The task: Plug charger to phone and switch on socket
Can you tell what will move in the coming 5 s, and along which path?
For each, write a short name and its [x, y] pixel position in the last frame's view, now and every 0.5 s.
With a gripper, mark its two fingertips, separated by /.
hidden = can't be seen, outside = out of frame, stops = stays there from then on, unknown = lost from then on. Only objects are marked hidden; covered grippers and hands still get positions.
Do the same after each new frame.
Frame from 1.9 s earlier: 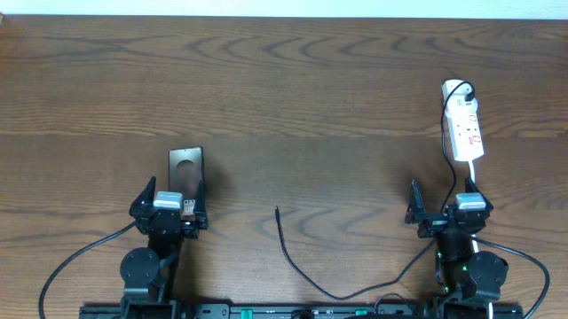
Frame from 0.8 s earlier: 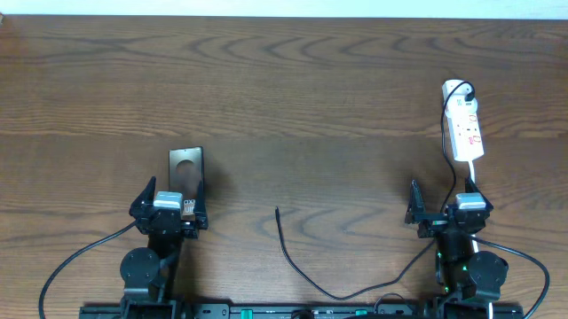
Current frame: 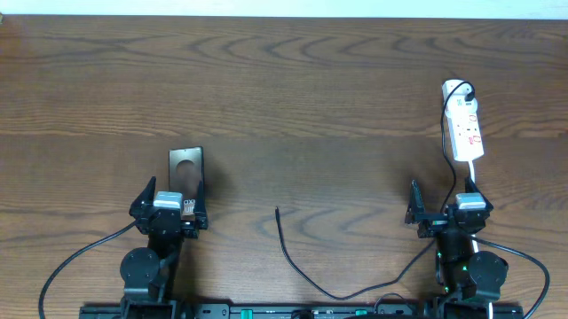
robot's left gripper: [157, 179]/[200, 184] [157, 179]/[200, 184] [159, 180]/[201, 184] [156, 151]/[199, 156] [160, 132]/[202, 133] [183, 140]/[191, 140] [166, 151]/[210, 149] [168, 165]/[210, 161] [166, 172]/[207, 169] stops

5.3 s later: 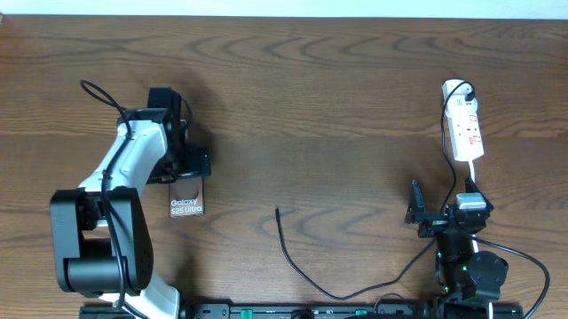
robot's left gripper: [163, 178]/[203, 173] [168, 181]/[207, 176] [167, 181]/[206, 176] [167, 180]/[206, 174] [167, 184]/[206, 178] [168, 189]/[207, 183] [168, 188]/[207, 182] [168, 188]/[206, 182] stops

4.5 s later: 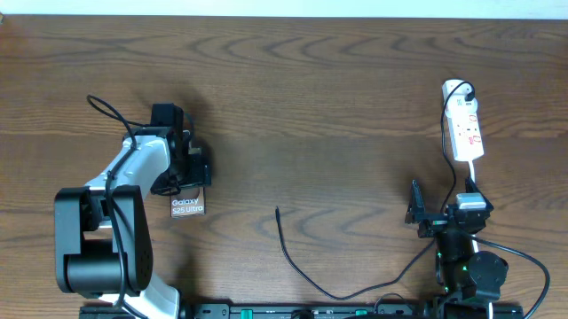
Galaxy smartphone: [187, 182] [187, 182] [187, 182] [186, 183] [186, 185] [191, 181] [220, 172] [253, 154] [260, 142] stops
robot's left gripper: [171, 187]/[204, 182] [172, 186]/[202, 182] [172, 186]/[202, 182] [172, 186]/[202, 182] [172, 190]/[202, 186] [174, 184]/[204, 180] [210, 179]/[235, 172] [249, 162]/[260, 145] [260, 154]/[261, 124] stops

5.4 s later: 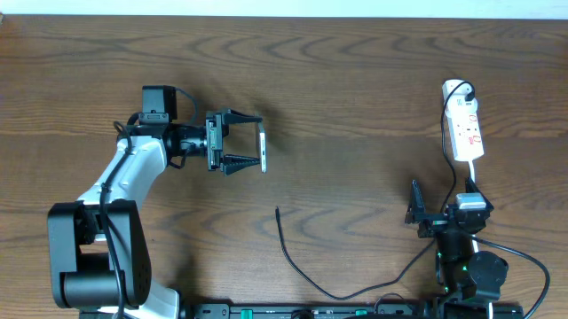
Galaxy smartphone: [262, 142] [262, 142] [262, 142] [261, 139] [260, 129] [258, 112] [255, 91] [273, 90] [291, 80] [305, 80] [314, 83]
robot's left gripper: [261, 156]/[261, 122] [261, 156]/[261, 122] [261, 156]/[261, 122] [261, 154]/[261, 120] [261, 143]/[260, 111] [258, 127]/[258, 95] [251, 103]/[249, 73] [274, 104]/[275, 74] [294, 95]/[293, 65] [309, 100]/[308, 69] [317, 103]/[317, 72]
robot's right gripper: [415, 182]/[464, 179] [415, 182]/[464, 179] [415, 182]/[464, 179] [415, 182]/[464, 179] [416, 180]/[465, 176] [409, 136]/[454, 127] [346, 112]/[379, 94] [308, 123]/[335, 90] [307, 117]/[335, 86] [308, 113]/[337, 87] [303, 113]/[331, 92]

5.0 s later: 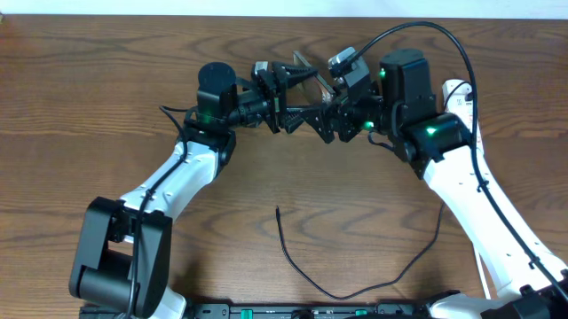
Galaxy smartphone: [314, 83] [317, 83] [317, 83] [321, 83] [328, 79] [364, 58] [323, 55] [296, 63] [285, 70] [280, 71] [245, 72]
robot's left gripper: [317, 103]/[317, 72] [320, 104]/[320, 73] [320, 104]/[320, 73] [322, 106]/[322, 74] [322, 109]/[322, 70] [305, 101]/[304, 64] [279, 73]/[273, 39] [274, 56]/[266, 26] [278, 52]/[274, 35] [276, 44]/[276, 43] [235, 35]/[235, 33]
robot's right gripper: [303, 113]/[331, 92] [307, 106]/[331, 93] [310, 104]/[327, 95] [321, 99]/[323, 98] [325, 97]/[325, 97] [374, 68]/[374, 68] [325, 58]/[325, 58] [296, 71]/[296, 72] [286, 76]/[286, 76] [279, 65]/[287, 87] [286, 61]/[303, 92]

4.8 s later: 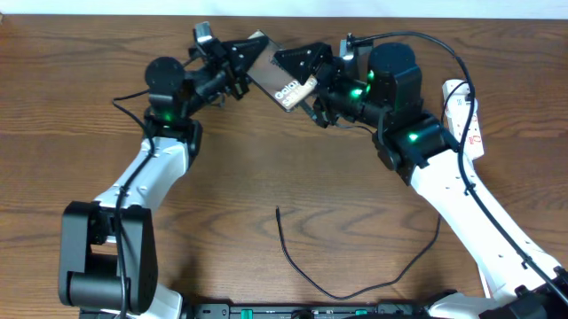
Galaxy smartphone: [278, 72] [196, 73] [183, 96] [184, 100] [164, 100] [164, 103] stops
black charger cable: [415, 259] [415, 259] [415, 259] [415, 259] [415, 259] [415, 259] [415, 259] [415, 259] [415, 259] [408, 254] [400, 249]
robot's left gripper: [266, 41]/[265, 39] [185, 44]/[184, 42] [177, 64]/[177, 62] [179, 66]/[179, 65] [156, 67]/[156, 66] [156, 69]/[156, 69] stops
robot's right gripper: [278, 57]/[292, 91] [290, 92]/[318, 109] [295, 199]/[337, 190] [270, 210]/[311, 198] [266, 216]/[306, 209] [254, 216]/[292, 209] [259, 214]/[296, 209] [265, 218]/[301, 216] [267, 214]/[294, 214] [275, 215]/[286, 214] [277, 219]/[277, 219]

